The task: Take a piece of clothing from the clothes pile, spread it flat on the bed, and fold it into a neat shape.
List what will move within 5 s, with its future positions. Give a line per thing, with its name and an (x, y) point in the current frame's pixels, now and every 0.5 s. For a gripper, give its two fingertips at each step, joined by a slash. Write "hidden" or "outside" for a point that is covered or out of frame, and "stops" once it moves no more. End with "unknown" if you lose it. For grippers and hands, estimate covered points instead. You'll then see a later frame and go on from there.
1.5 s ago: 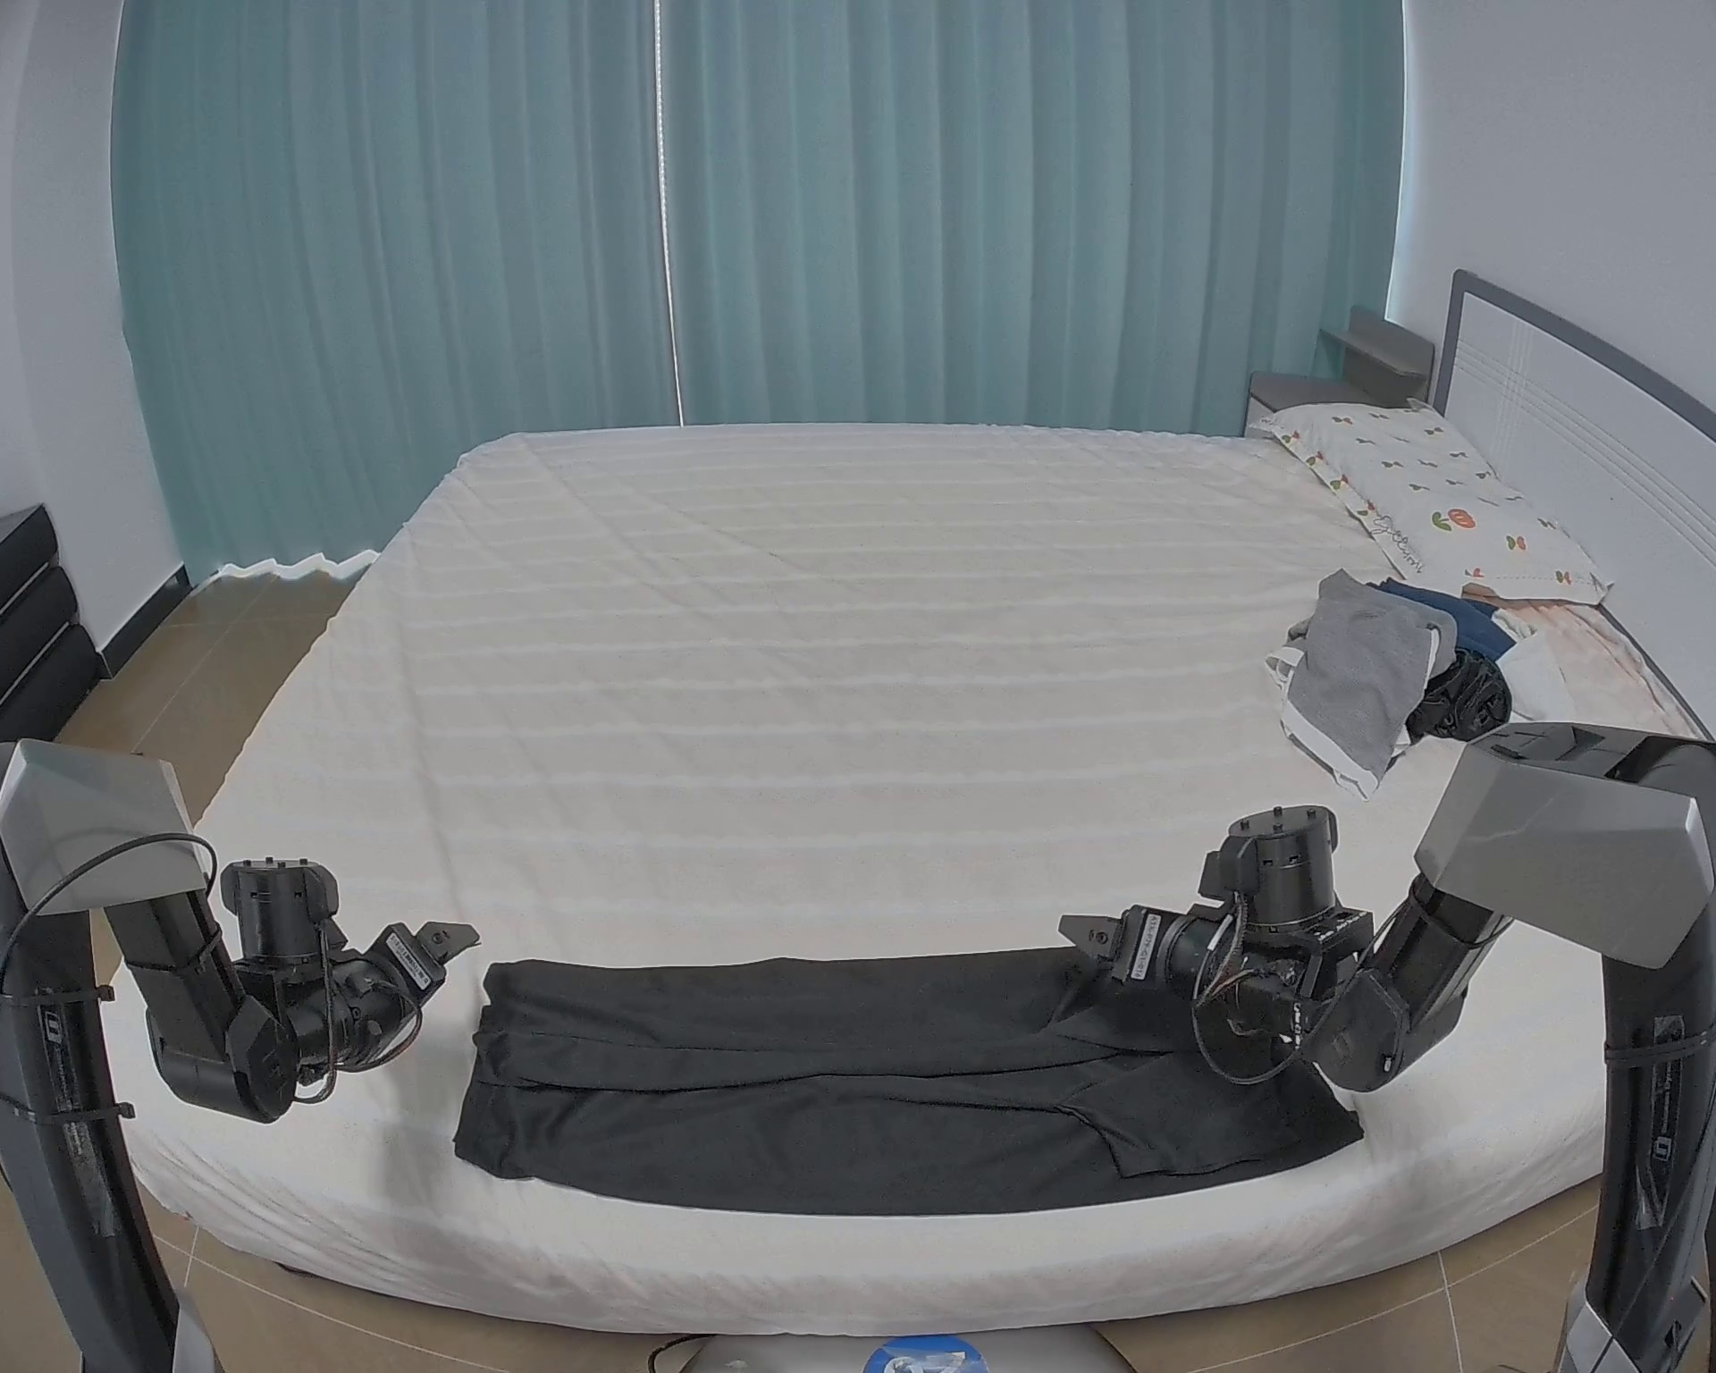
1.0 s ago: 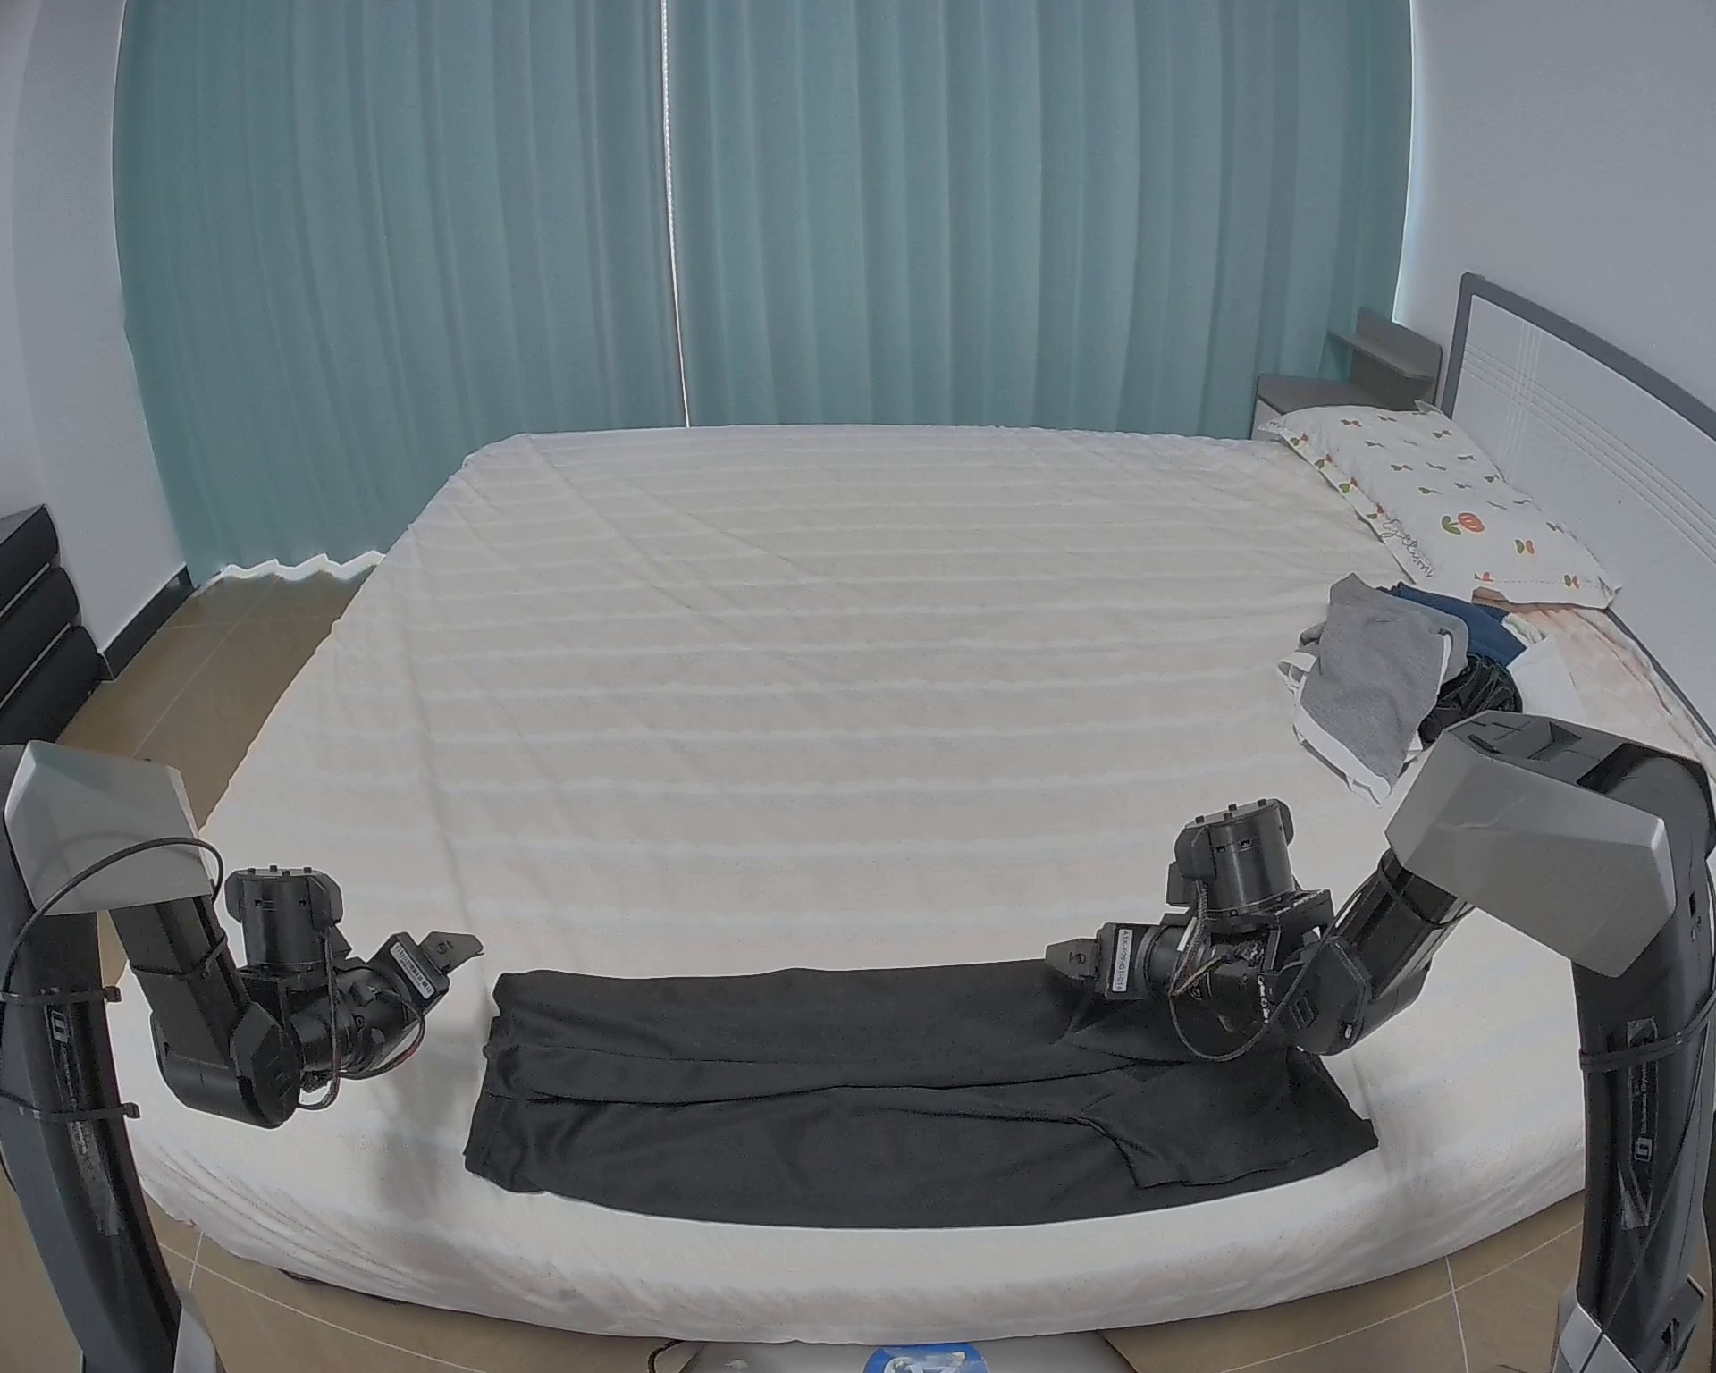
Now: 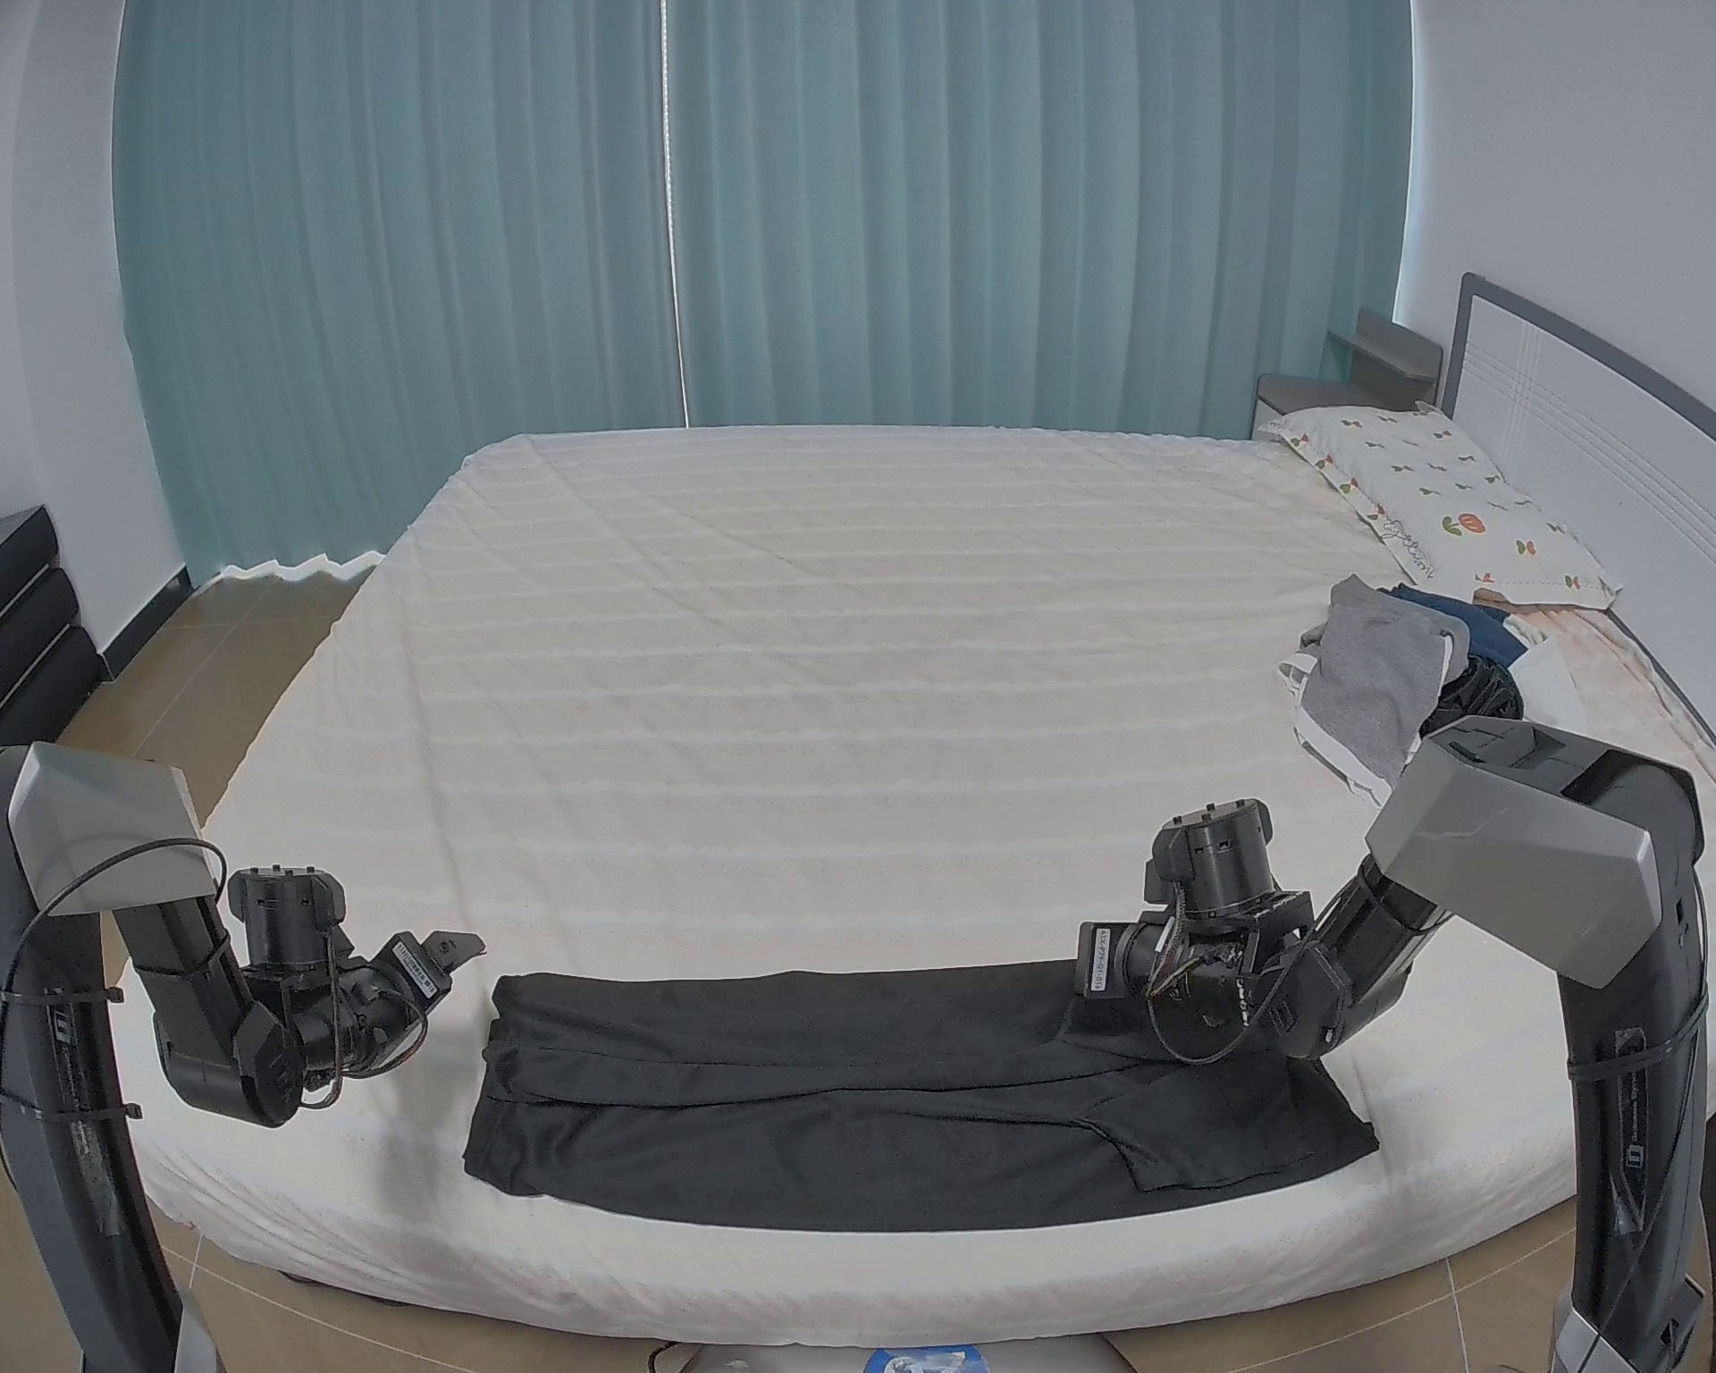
black trousers: (920, 1089) (920, 1089) (920, 1089) (920, 1089) (920, 1089) (920, 1089) (913, 1045) (907, 1010) (903, 1001) (900, 991) (898, 987)
robot's left gripper: (412, 1012)/(478, 943) (412, 1012)/(478, 943) (411, 1013)/(477, 944) (411, 1012)/(477, 943) (411, 1015)/(477, 946) (412, 1019)/(478, 951) (422, 1035)/(492, 968) (448, 1063)/(522, 1000) (476, 1064)/(553, 1009) (490, 1054)/(495, 1051) (475, 1075)/(480, 1072)
robot's right gripper: (1089, 939)/(1095, 939) (1044, 930)/(1119, 933) (1120, 900)/(1215, 928) (1144, 933)/(1233, 960) (1200, 945)/(1209, 948) (1181, 903)/(1264, 953) (1224, 886)/(1281, 965) (1230, 931)/(1271, 1013) (1222, 953)/(1265, 1033) stops

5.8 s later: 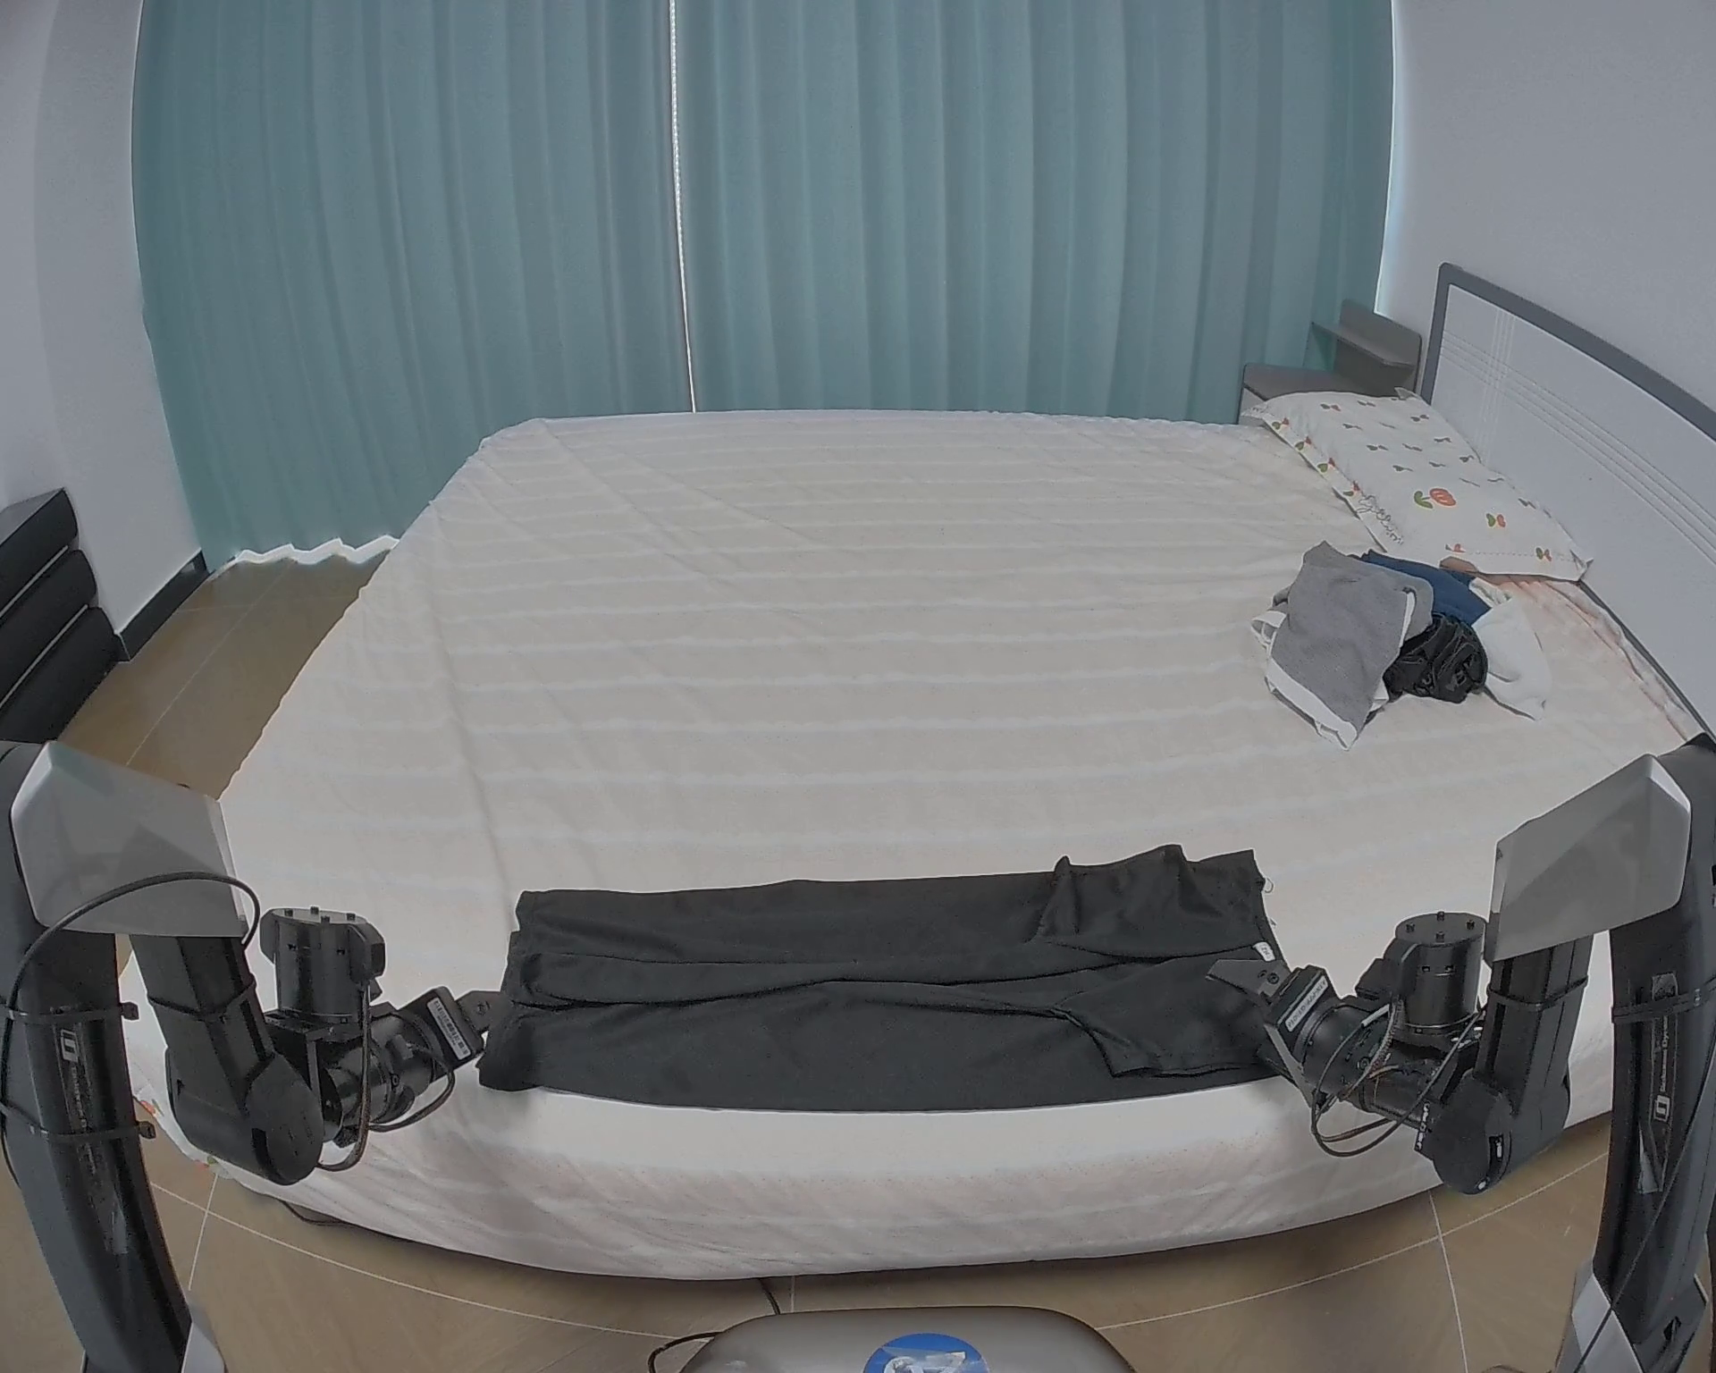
black trousers: (898, 987) (898, 987) (905, 1025) (906, 1044) stops
robot's left gripper: (417, 1052)/(504, 1001) (423, 1012)/(503, 947) (450, 1004)/(530, 938) (486, 1024)/(570, 969) (484, 1005)/(489, 1002) (477, 998)/(482, 995) (477, 1001)/(484, 997) (445, 1010)/(526, 958) (460, 1002)/(553, 973) (479, 1004)/(578, 1003) (517, 1021)/(554, 1021)
robot's right gripper: (1220, 963)/(1265, 1041) (1219, 962)/(1264, 1040) (1233, 939)/(1273, 1022) (1240, 928)/(1278, 1013) (1240, 931)/(1278, 1015) (1238, 935)/(1278, 1019) (1238, 936)/(1278, 1019) (1238, 937)/(1277, 1021) (1227, 953)/(1270, 1033) (1215, 970)/(1263, 1045) (1214, 972)/(1263, 1047)

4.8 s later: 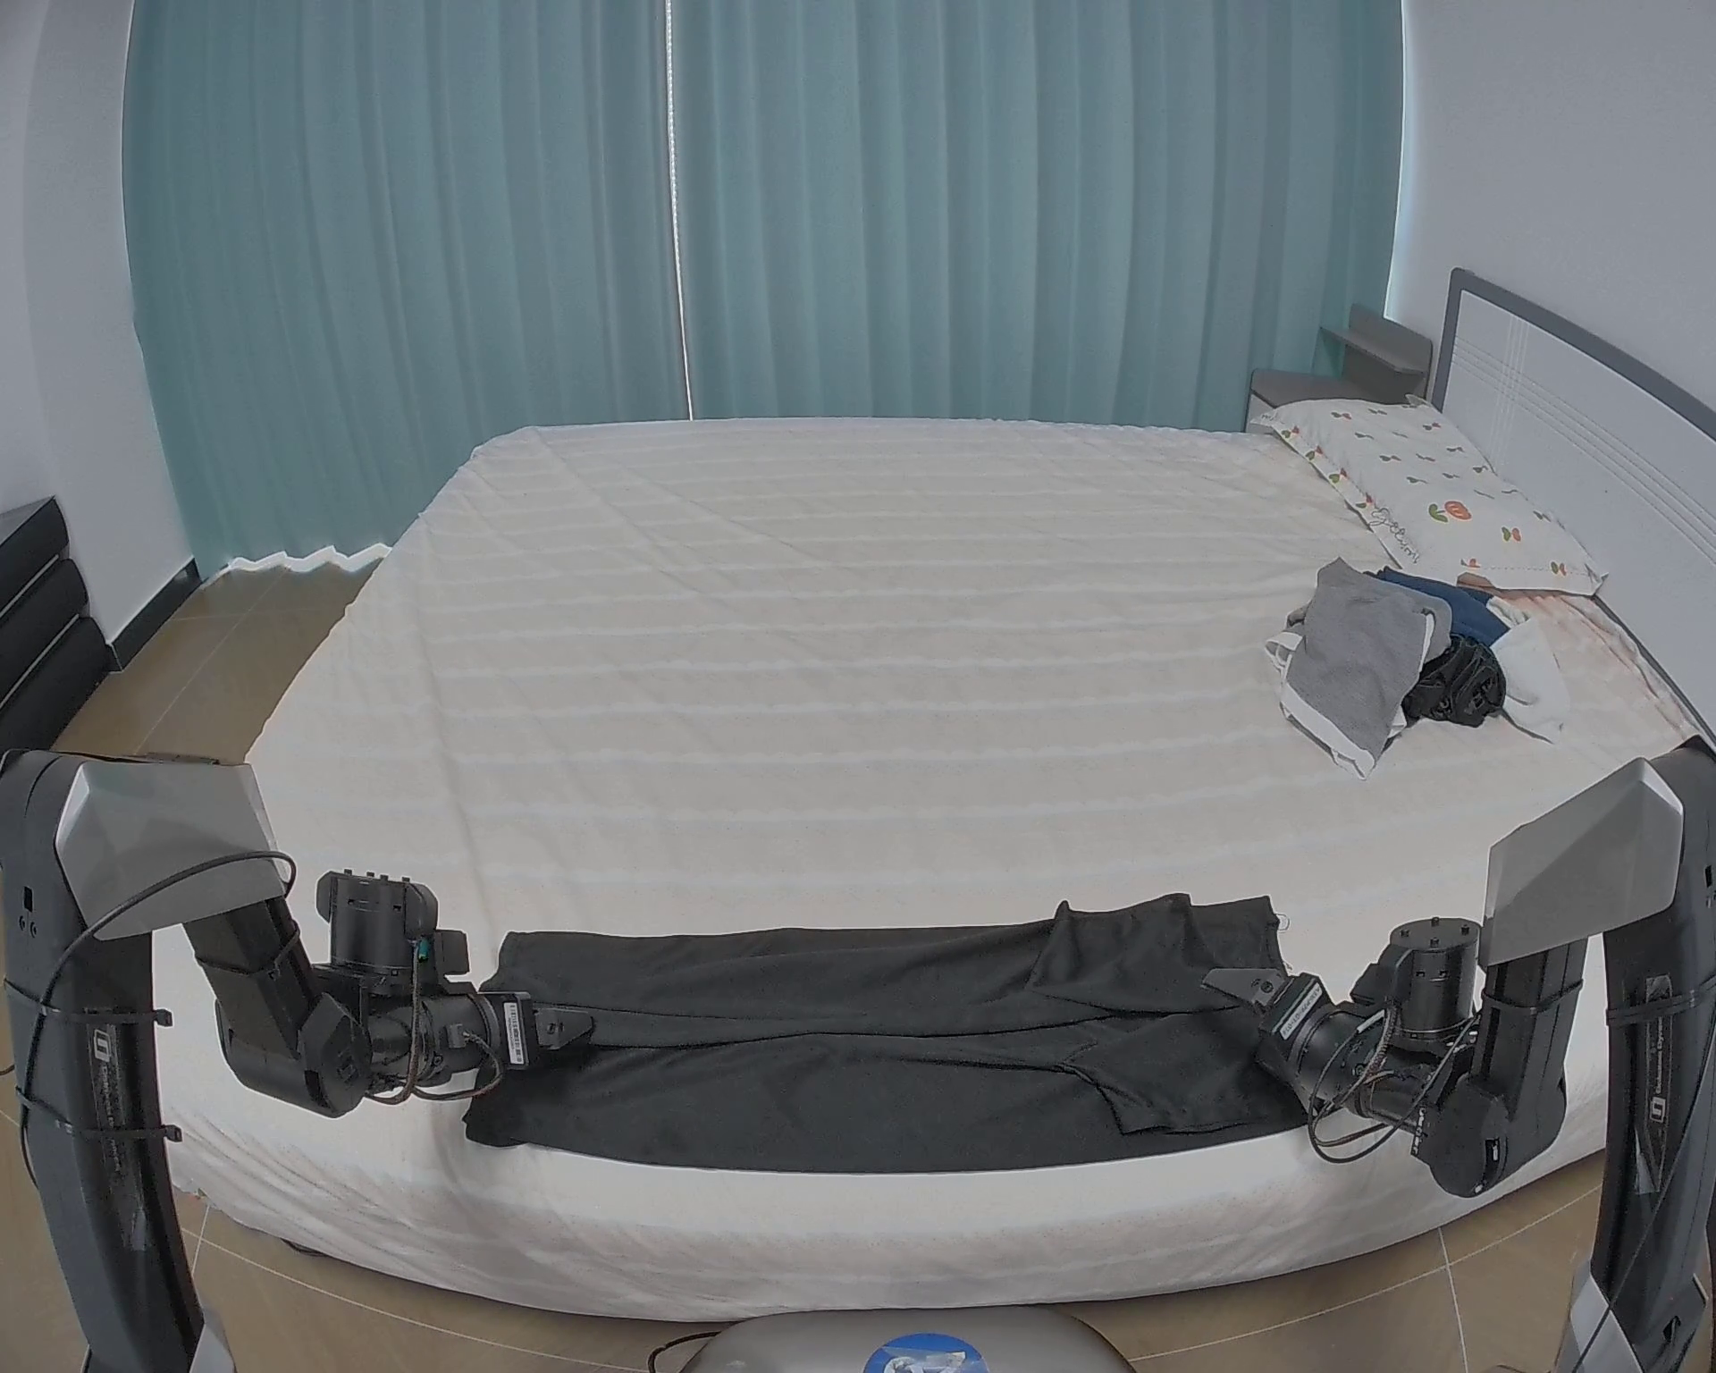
black trousers: (904, 1043) (904, 1043) (898, 1043) (898, 1035) (898, 1008) (896, 1003) (852, 1004) (786, 1007) (705, 1007) (625, 1007) (574, 1014)
robot's left gripper: (488, 1016)/(583, 1016) (527, 1018)/(534, 1018) (505, 998)/(512, 997) (505, 992)/(512, 992) (510, 964)/(517, 963) (534, 949)/(541, 947) (556, 950)/(563, 948) (585, 944)/(593, 942) (611, 939)/(618, 937) (648, 940)/(656, 936) (671, 933)/(679, 929)
robot's right gripper: (1214, 971)/(1262, 1047) (1214, 973)/(1263, 1048) (1215, 975)/(1263, 1050) (1223, 964)/(1269, 1042) (1258, 924)/(1290, 1011) (1259, 921)/(1291, 1008) (1256, 926)/(1289, 1012) stops

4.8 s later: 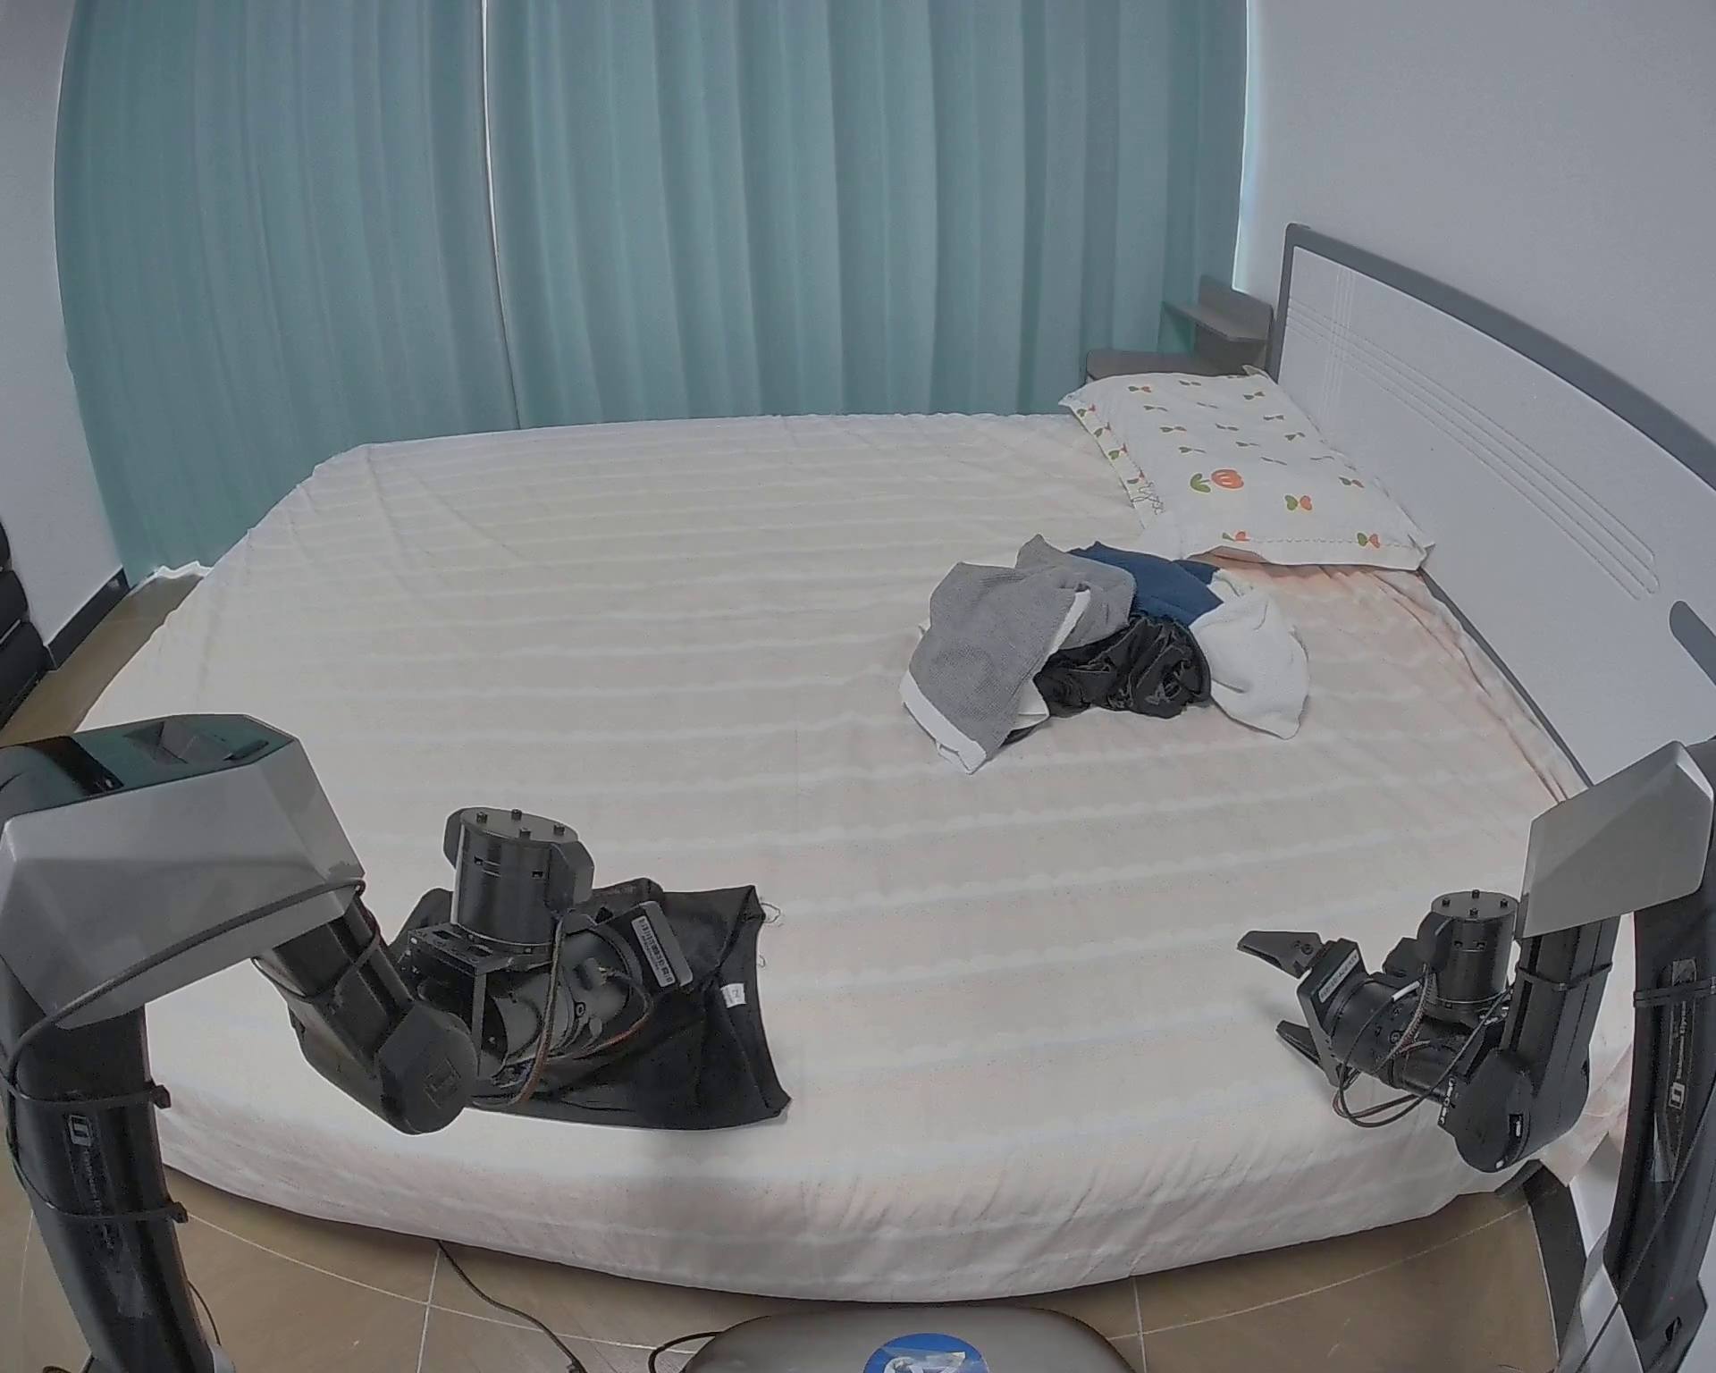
black trousers: (576, 1008) (571, 1022) (571, 1022) (574, 1022) (619, 1025) (731, 1028) (861, 1032) (988, 1032) (1058, 1043) stops
robot's left gripper: (663, 944)/(671, 941) (676, 952)/(709, 934) (613, 960)/(713, 898) (558, 976)/(657, 918) (528, 969)/(616, 905) (519, 966)/(602, 901) (504, 968)/(585, 901) (503, 975)/(583, 908) (521, 1005)/(599, 938) (535, 1025)/(614, 960) (538, 1029)/(616, 965)
robot's right gripper: (1249, 934)/(1284, 1017) (1248, 935)/(1283, 1018) (1248, 939)/(1284, 1021) (1247, 941)/(1284, 1023) (1247, 942)/(1284, 1024) (1248, 938)/(1284, 1019) (1251, 922)/(1287, 1004) (1203, 897)/(1255, 966) (1070, 876)/(1158, 930) (1012, 962)/(1114, 986) (1082, 1009)/(1094, 1009)

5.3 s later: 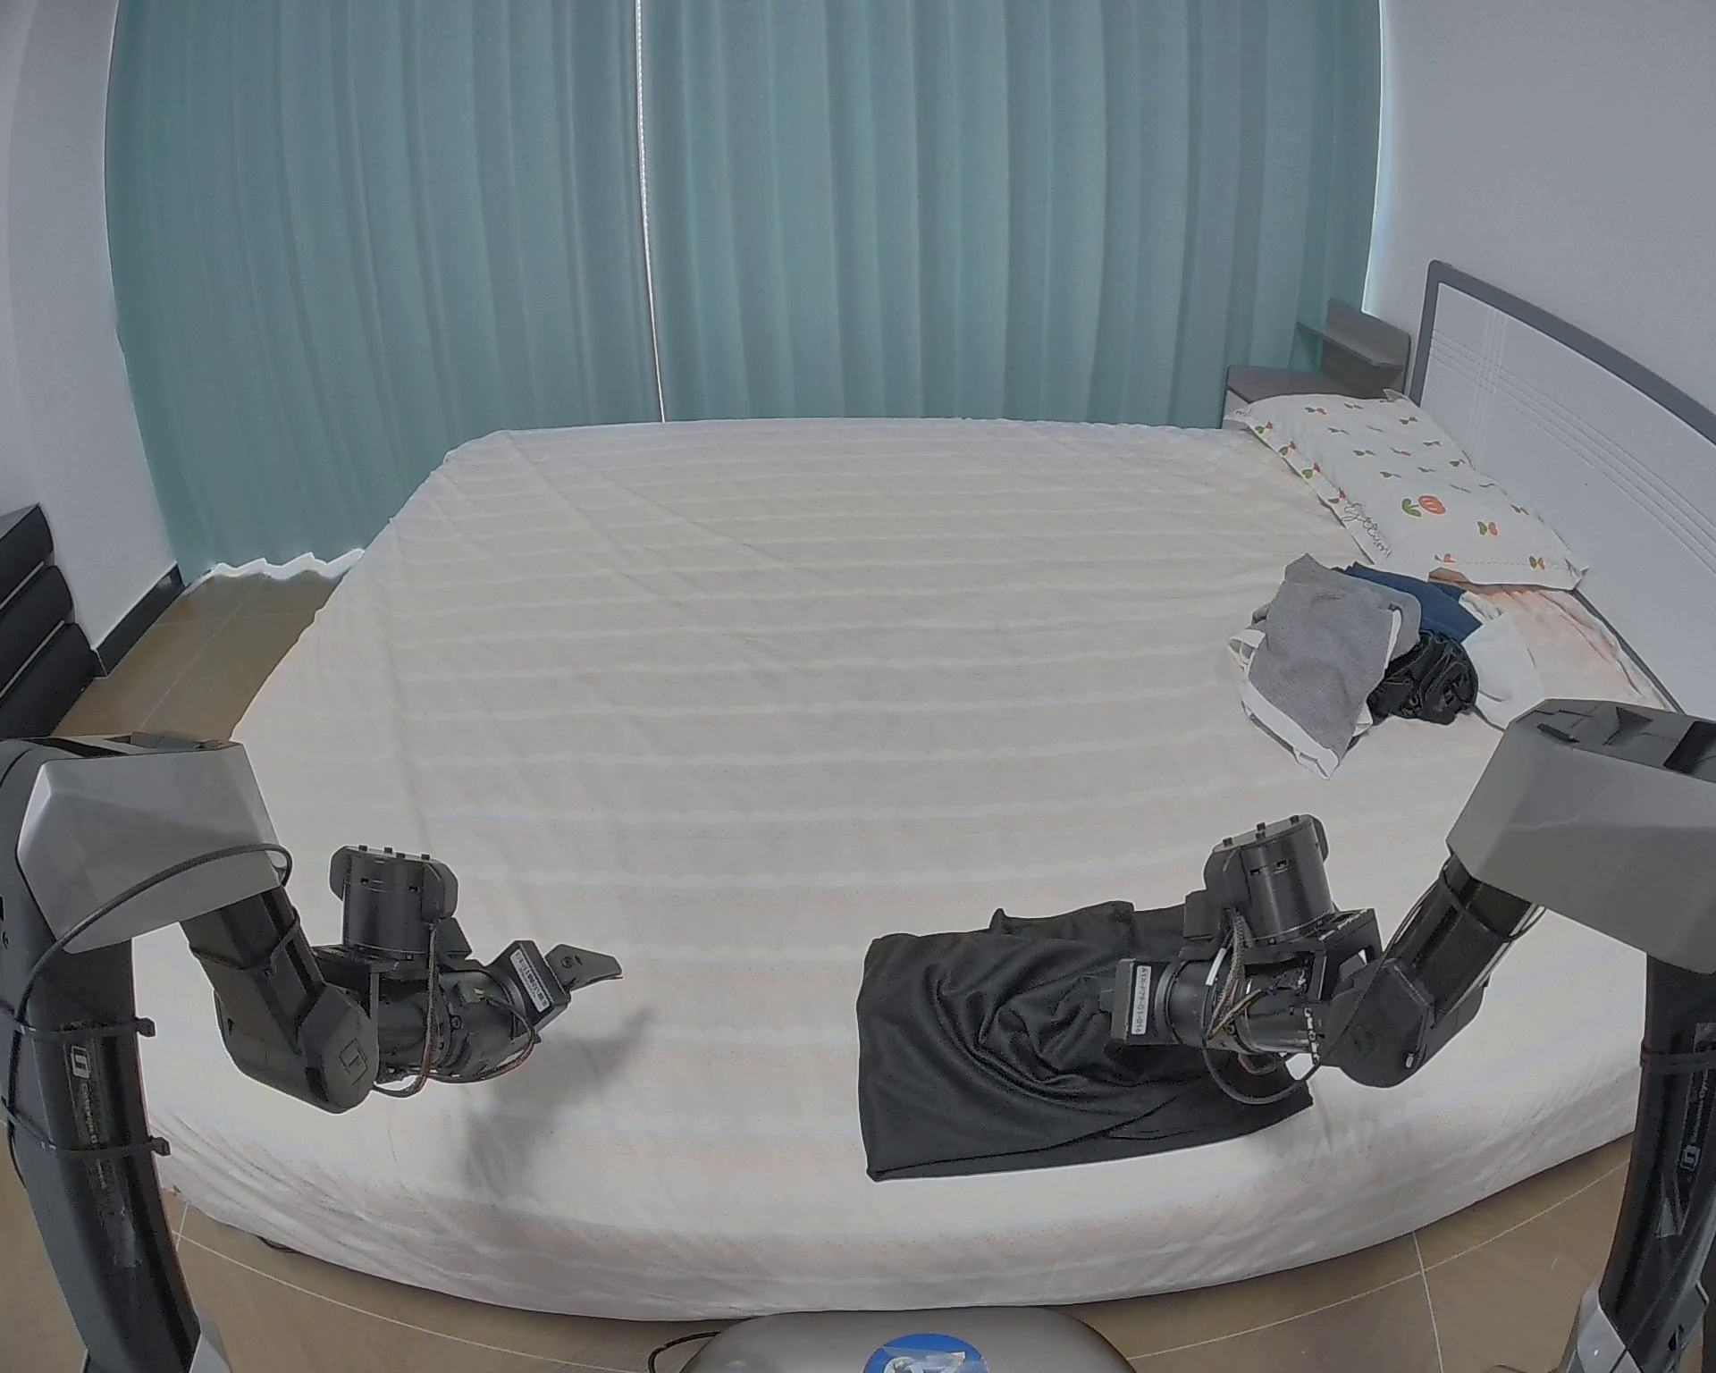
black trousers: (1070, 1046) (1072, 1043) (1081, 1039) (1090, 1036) (1089, 1036) (1086, 1038) (1085, 1039) (1083, 1040) (1083, 1040) (1053, 1021) (1024, 1002)
robot's left gripper: (538, 1031)/(616, 967) (538, 1031)/(616, 967) (538, 1032)/(617, 969) (538, 1032)/(617, 970) (538, 1033)/(618, 970) (539, 1030)/(619, 968) (575, 1037)/(656, 968) (617, 1042)/(705, 973) stops
robot's right gripper: (1110, 989)/(1116, 989) (1196, 937)/(1202, 938) (1272, 909)/(1276, 910) (1295, 899)/(1299, 901) (1261, 901)/(1283, 911) (1233, 865)/(1292, 937) (1223, 860)/(1277, 935) (1210, 868)/(1266, 941) (1246, 883)/(1300, 953) stops

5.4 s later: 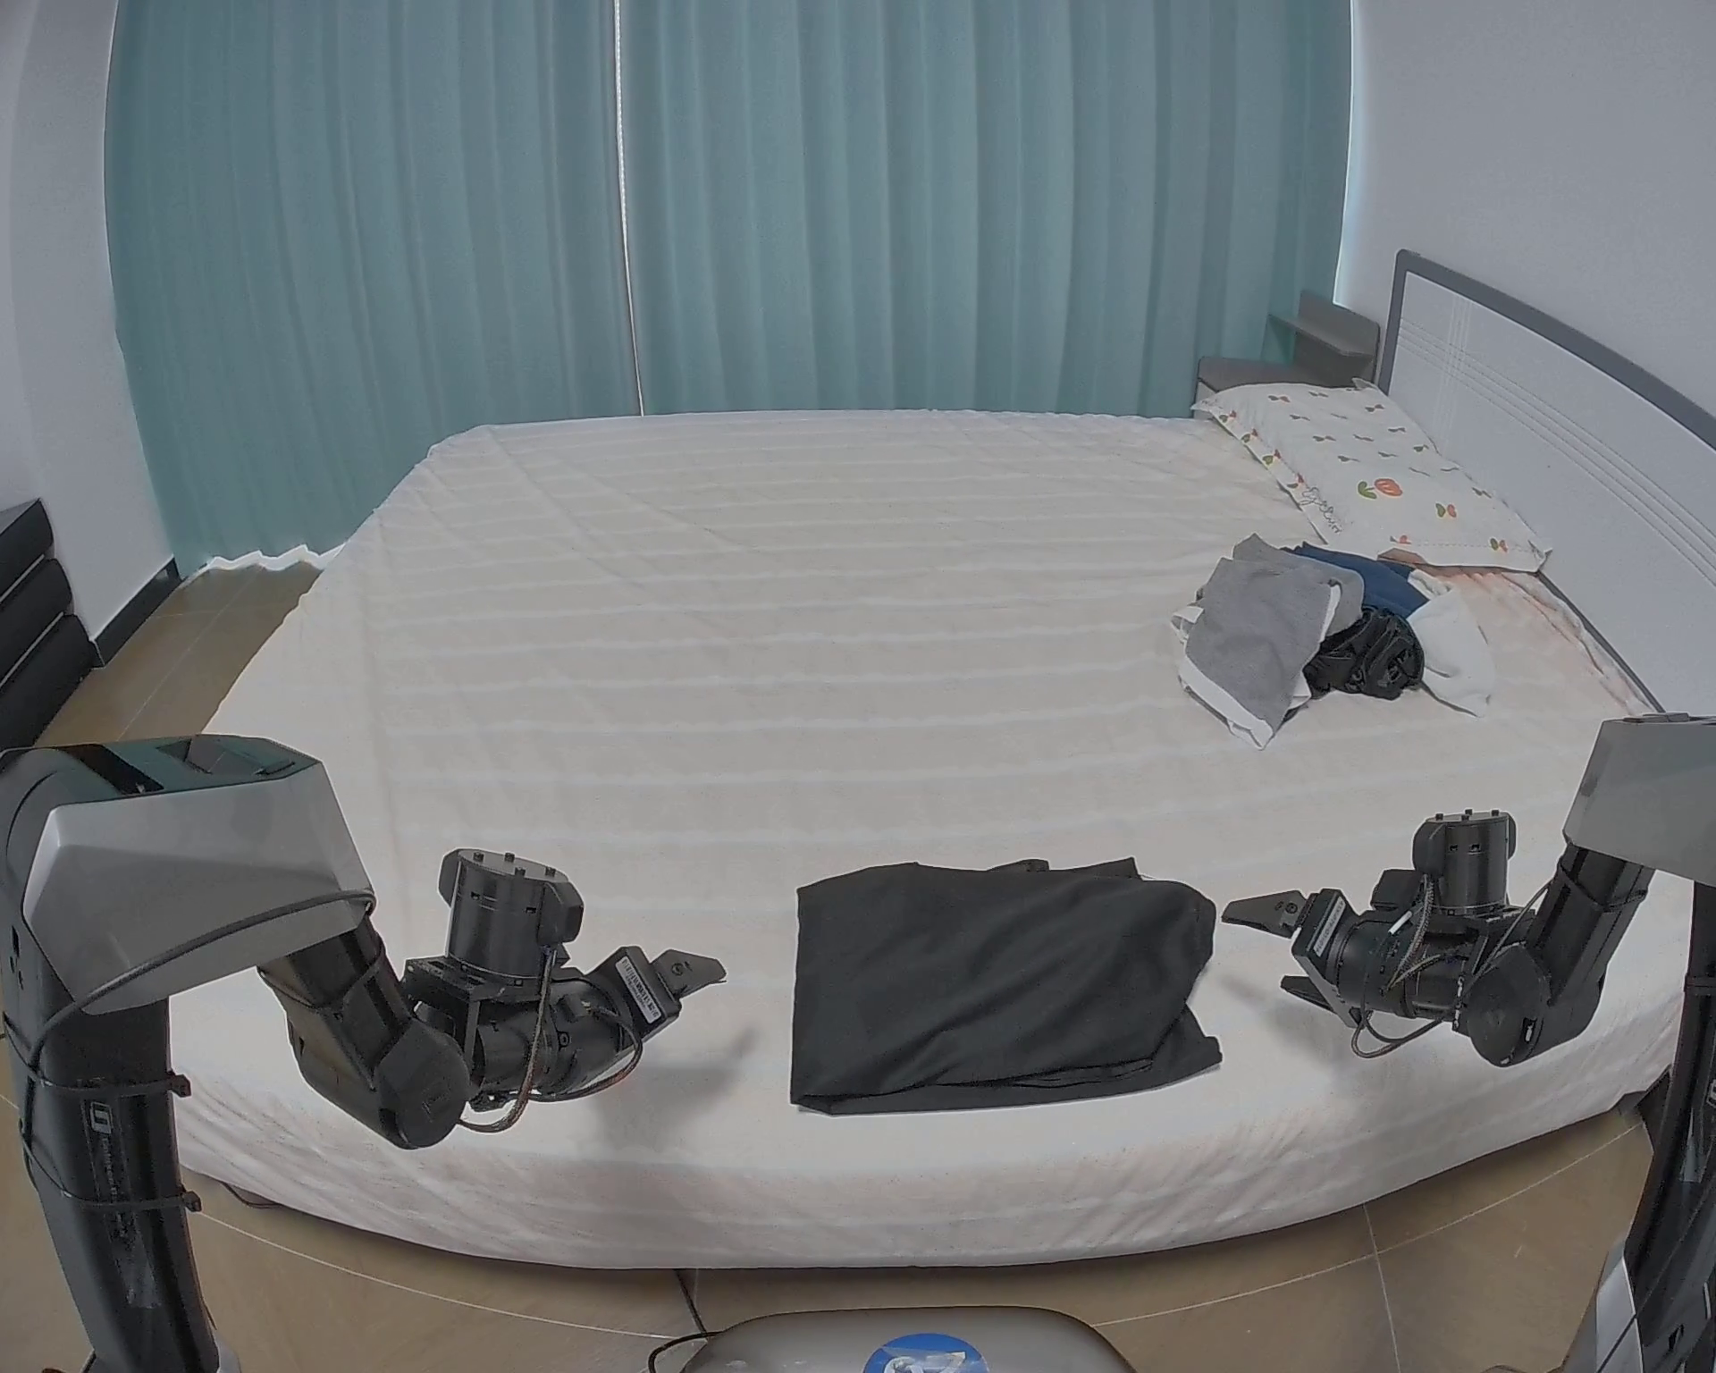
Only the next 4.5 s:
black trousers: (1000, 987) (879, 990) (842, 1003) (842, 1003) (842, 1003) (834, 1003) stops
robot's left gripper: (628, 1036)/(719, 969) (625, 993)/(714, 921) (628, 945)/(717, 878) (629, 905)/(717, 844) (651, 913)/(713, 873) (649, 888)/(655, 883) (633, 891)/(639, 886) stops
robot's right gripper: (1235, 905)/(1290, 973) (1211, 912)/(1268, 977) (1187, 939)/(1248, 1000) (1170, 958)/(1232, 1018) (1137, 976)/(1204, 1031) (1060, 989)/(1147, 1020) (990, 983)/(1086, 994) (938, 1010)/(1038, 996) (975, 990)/(1006, 988) (1014, 949)/(1019, 949)

